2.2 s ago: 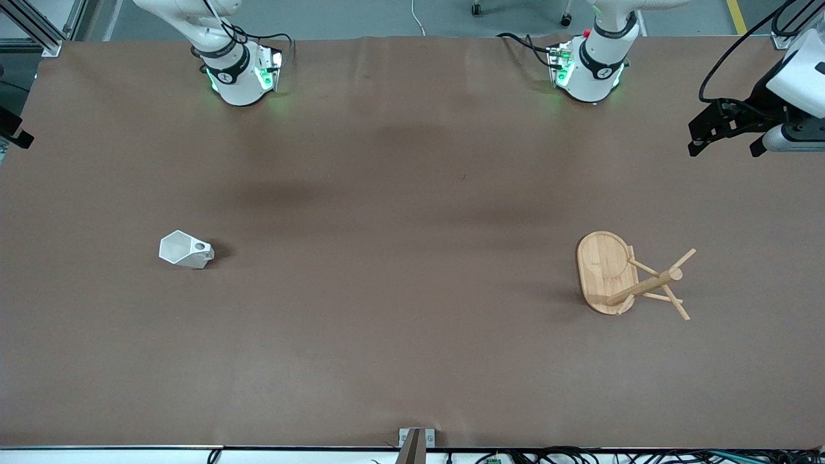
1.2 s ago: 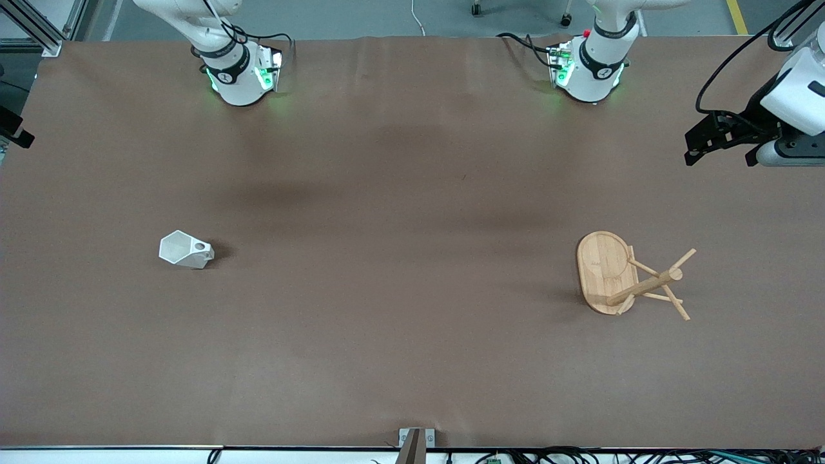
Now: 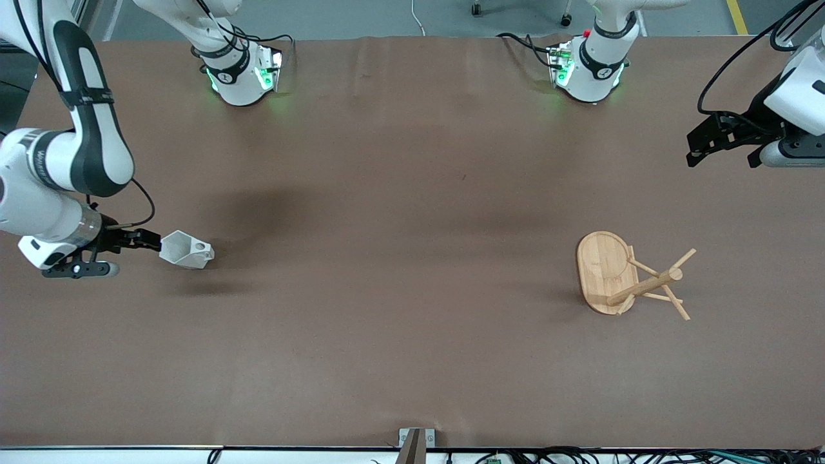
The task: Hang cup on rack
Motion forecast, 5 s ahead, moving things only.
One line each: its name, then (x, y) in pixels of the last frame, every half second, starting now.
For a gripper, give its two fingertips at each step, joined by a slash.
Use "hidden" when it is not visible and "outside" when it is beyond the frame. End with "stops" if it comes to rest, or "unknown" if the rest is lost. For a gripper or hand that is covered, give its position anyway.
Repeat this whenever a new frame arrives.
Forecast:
white faceted cup: (186, 250) (186, 250) (186, 250) (184, 249) (180, 246) (156, 225) (242, 188) (335, 146) (358, 136) (366, 133) (366, 133)
robot's left gripper: (691, 163)/(748, 163) (689, 165)/(745, 166) (685, 170)/(742, 171) (683, 176)/(740, 177) (684, 177)/(740, 178) (676, 180)/(733, 182) (541, 141)/(595, 161) (421, 117)/(464, 150) (382, 94)/(419, 129) (378, 95)/(410, 133) (374, 106)/(402, 145)
robot's right gripper: (120, 247)/(157, 246) (143, 248)/(176, 246) (154, 251)/(176, 250) (168, 251)/(171, 251) (162, 247)/(164, 247) (141, 227)/(143, 226) (235, 193)/(236, 192) (330, 153)/(330, 152) (362, 138)/(362, 137) stops

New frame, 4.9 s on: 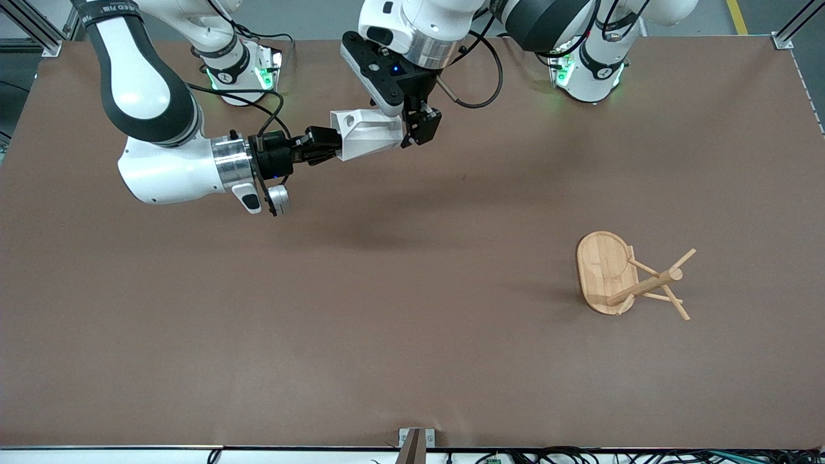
white faceted cup: (366, 133) (366, 133) (365, 135) (364, 136) (361, 139) (367, 147) (379, 156) (390, 165) (474, 205) (550, 238) (592, 258)
robot's left gripper: (375, 105)/(404, 144) (369, 112)/(396, 151) (364, 117)/(386, 152) (364, 118)/(385, 152) (362, 122)/(382, 154) (363, 124)/(383, 157) (366, 130)/(386, 162) (396, 143)/(420, 173) (475, 177)/(512, 197) (531, 213)/(572, 218) (578, 237)/(615, 239)
robot's right gripper: (362, 138)/(362, 137) (362, 138)/(362, 138) (363, 140)/(364, 139) (363, 140)/(363, 139) (361, 140)/(365, 128) (354, 144)/(360, 127) (307, 159)/(312, 141) (204, 186)/(221, 179) (81, 213)/(123, 217) (6, 164)/(58, 171) outside/(33, 155)

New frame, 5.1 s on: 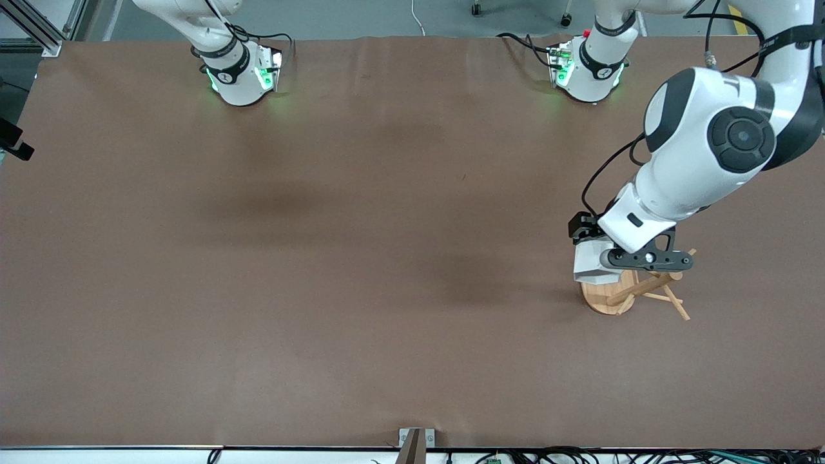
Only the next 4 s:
white faceted cup: (597, 260) (594, 265) (605, 263) (609, 264) (616, 267) (620, 268) (626, 275) (632, 282) (632, 282)
robot's left gripper: (577, 239)/(614, 242) (576, 244)/(611, 250) (594, 240)/(628, 251) (599, 241)/(632, 252) (605, 244)/(639, 255) (609, 246)/(642, 256) (614, 247)/(657, 258) (650, 230)/(700, 236) (688, 181)/(742, 186)

